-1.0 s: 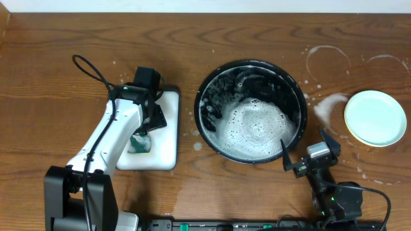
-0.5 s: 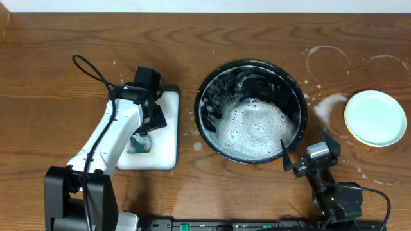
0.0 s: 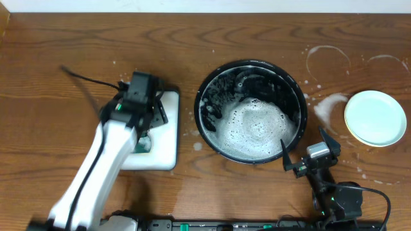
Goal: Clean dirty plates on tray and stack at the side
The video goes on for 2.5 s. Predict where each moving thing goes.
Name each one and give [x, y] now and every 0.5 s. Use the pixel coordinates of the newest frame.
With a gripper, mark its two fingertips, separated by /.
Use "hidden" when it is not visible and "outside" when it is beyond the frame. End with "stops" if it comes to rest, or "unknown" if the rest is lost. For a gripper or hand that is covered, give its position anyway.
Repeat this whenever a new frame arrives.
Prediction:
robot's left gripper: [131, 116]/[157, 108] [101, 115]/[128, 105] [96, 132]/[123, 124] [100, 134]/[126, 125] [103, 136]/[129, 128] [103, 136]/[129, 128]

